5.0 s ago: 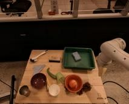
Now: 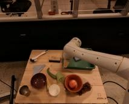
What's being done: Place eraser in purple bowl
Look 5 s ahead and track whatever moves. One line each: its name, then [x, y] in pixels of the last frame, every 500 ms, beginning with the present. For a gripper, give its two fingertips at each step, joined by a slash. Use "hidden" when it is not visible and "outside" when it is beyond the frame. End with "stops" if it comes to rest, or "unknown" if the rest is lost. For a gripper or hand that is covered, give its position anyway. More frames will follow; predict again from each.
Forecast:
robot's right gripper: [63, 66]/[64, 53] [61, 65]/[62, 52] [59, 63]/[60, 51] [59, 62]/[60, 50] [59, 61]/[60, 50] [59, 61]/[60, 50] [59, 61]/[60, 50] [59, 61]/[60, 50] stops

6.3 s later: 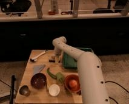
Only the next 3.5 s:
robot's right gripper: [55, 63]/[54, 54] [55, 63]/[54, 55] [54, 60]/[53, 58] [52, 58]/[52, 58] [50, 58]/[50, 57] [52, 57]/[51, 57] [52, 57]/[52, 56] [53, 57]/[53, 56]

